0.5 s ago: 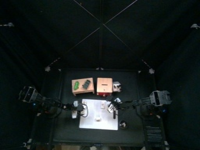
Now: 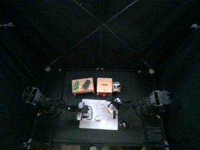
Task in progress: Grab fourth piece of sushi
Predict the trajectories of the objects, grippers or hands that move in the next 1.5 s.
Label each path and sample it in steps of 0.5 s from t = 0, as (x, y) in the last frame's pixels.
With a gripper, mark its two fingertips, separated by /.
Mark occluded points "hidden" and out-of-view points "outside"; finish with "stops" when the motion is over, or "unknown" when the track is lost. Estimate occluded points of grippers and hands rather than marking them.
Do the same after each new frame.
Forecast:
left gripper: (89, 117)/(90, 109) (96, 122)/(97, 114) (97, 122)/(98, 115) (97, 122)/(99, 116)

